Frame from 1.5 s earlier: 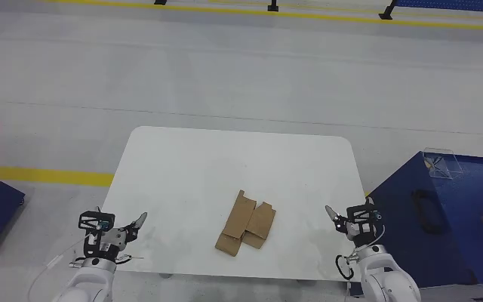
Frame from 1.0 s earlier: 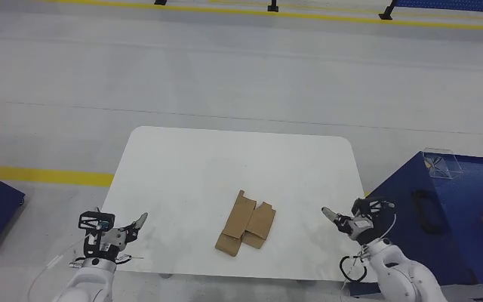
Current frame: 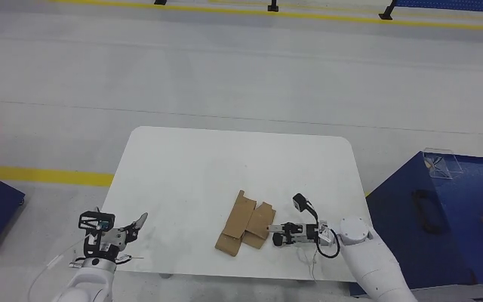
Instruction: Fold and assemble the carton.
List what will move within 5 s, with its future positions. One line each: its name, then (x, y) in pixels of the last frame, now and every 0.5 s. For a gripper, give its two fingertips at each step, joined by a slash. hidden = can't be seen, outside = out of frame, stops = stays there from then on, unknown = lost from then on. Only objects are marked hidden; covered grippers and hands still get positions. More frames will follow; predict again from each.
brown cardboard carton: (245, 223) (249, 216) (253, 208) (260, 201) (272, 195) (341, 197) (297, 159) (277, 181) (254, 200) (262, 192) (298, 168)
robot's right gripper: (268, 226)/(273, 238) (258, 222)/(265, 231) (257, 216)/(257, 216) (293, 212)/(293, 212) (302, 205)/(301, 205) (351, 195)/(350, 196) (285, 166)/(285, 167) (314, 177)/(314, 178) (270, 210)/(269, 210) (282, 197)/(282, 196) (324, 190)/(324, 189)

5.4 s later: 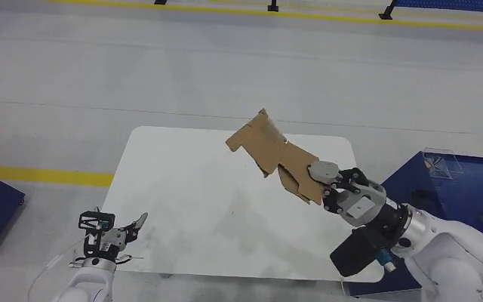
brown cardboard carton: (276, 156) (285, 179) (283, 190) (262, 201) (287, 193) (302, 167) (287, 157) (267, 193) (257, 208) (245, 238) (224, 261)
robot's left gripper: (99, 208)/(149, 214) (99, 208)/(149, 214) (99, 208)/(149, 214) (99, 208)/(149, 214) (99, 208)/(149, 214) (99, 208)/(149, 214) (99, 208)/(149, 214) (99, 208)/(149, 214) (107, 205)/(154, 213) (174, 248)/(160, 222) (199, 269)/(195, 251)
robot's right gripper: (305, 169)/(306, 168) (273, 213)/(273, 212) (309, 228)/(310, 227) (281, 222)/(280, 222) (284, 213)/(283, 213) (315, 173)/(315, 174) (312, 169)/(312, 170) (286, 207)/(286, 207) (279, 211)/(279, 212) (268, 238)/(268, 238) (244, 259)/(244, 259)

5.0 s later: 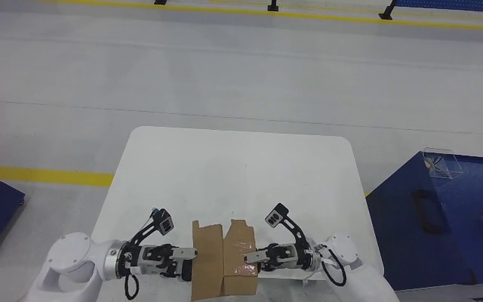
brown cardboard carton: (224, 261) (216, 256) (221, 235) (241, 232) (243, 227) (240, 219) (241, 234) (238, 257) (234, 270) (236, 269) (238, 264)
robot's left gripper: (199, 269)/(195, 251) (200, 256)/(200, 256) (205, 227)/(205, 226) (230, 230)/(229, 230) (225, 224)/(224, 224) (216, 213)/(192, 202) (191, 194)/(143, 179) (228, 228)/(200, 208) (234, 236)/(221, 210) (234, 241)/(224, 217) (234, 240)/(225, 216)
robot's right gripper: (244, 259)/(244, 259) (240, 262)/(238, 264) (286, 256)/(255, 241) (275, 265)/(261, 230) (252, 263)/(245, 241) (249, 239)/(249, 239) (255, 246)/(255, 246) (251, 277)/(251, 277) (251, 285)/(251, 284) (253, 277)/(253, 276) (252, 275)/(252, 275)

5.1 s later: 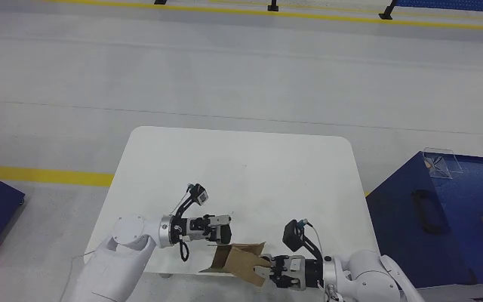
brown cardboard carton: (239, 263) (239, 257) (240, 252) (240, 248) (239, 246) (237, 244) (239, 206) (242, 217) (237, 212) (234, 208) (232, 211)
robot's left gripper: (233, 233)/(229, 218) (204, 215)/(226, 229) (201, 224)/(232, 241) (223, 232)/(233, 236) (228, 234)/(228, 235) (237, 237)/(237, 237) (253, 226)/(252, 225) (256, 232)/(256, 231) (253, 227)/(253, 227) (250, 221)/(250, 220) (251, 228)/(251, 228)
robot's right gripper: (252, 270)/(253, 270) (264, 247)/(264, 247) (261, 258)/(261, 257) (256, 261)/(256, 260) (258, 252)/(261, 244) (294, 249)/(288, 226) (292, 217)/(297, 208) (276, 220)/(293, 211) (263, 229)/(282, 218) (263, 234)/(282, 218) (259, 227)/(279, 215)

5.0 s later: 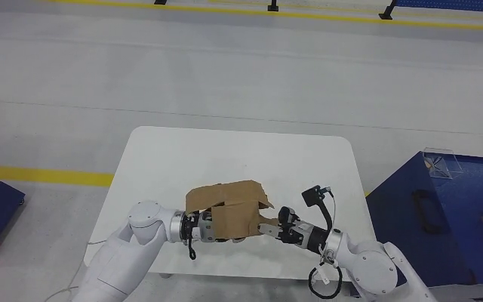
brown cardboard carton: (232, 211) (239, 225) (242, 236) (241, 236) (238, 240) (239, 244) (241, 249) (242, 248) (239, 238) (238, 228) (241, 233)
robot's left gripper: (251, 228)/(251, 228) (255, 243)/(255, 243) (259, 255)/(260, 255) (260, 246)/(260, 246) (256, 244)/(256, 244) (256, 245)/(256, 245) (255, 242)/(255, 242) (253, 238)/(253, 238) (254, 241)/(254, 241) (255, 238)/(255, 238) (260, 245)/(260, 245)
robot's right gripper: (259, 227)/(279, 215) (270, 217)/(291, 208) (268, 217)/(289, 208) (287, 212)/(299, 204) (267, 230)/(284, 219) (275, 212)/(291, 206) (262, 222)/(281, 214) (284, 214)/(297, 207) (282, 221)/(296, 212) (281, 217)/(296, 210) (264, 228)/(282, 218)

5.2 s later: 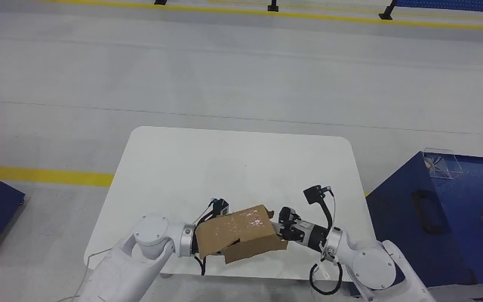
brown cardboard carton: (241, 235) (234, 221) (232, 221) (234, 225) (230, 224) (226, 220) (225, 217) (228, 222) (230, 226) stops
robot's left gripper: (260, 244)/(260, 243) (248, 222)/(248, 222) (254, 231)/(254, 230) (253, 231)/(253, 231) (252, 231)/(252, 230) (251, 229)/(251, 229) (247, 227)/(247, 226) (253, 233)/(253, 233) (255, 237)/(255, 237) stops
robot's right gripper: (261, 224)/(280, 215) (283, 212)/(298, 208) (257, 220)/(280, 213) (272, 194)/(300, 190) (253, 204)/(290, 191) (247, 207)/(286, 192) (274, 206)/(306, 204) (264, 221)/(281, 219) (267, 217)/(284, 212) (260, 220)/(281, 214) (269, 210)/(287, 209)

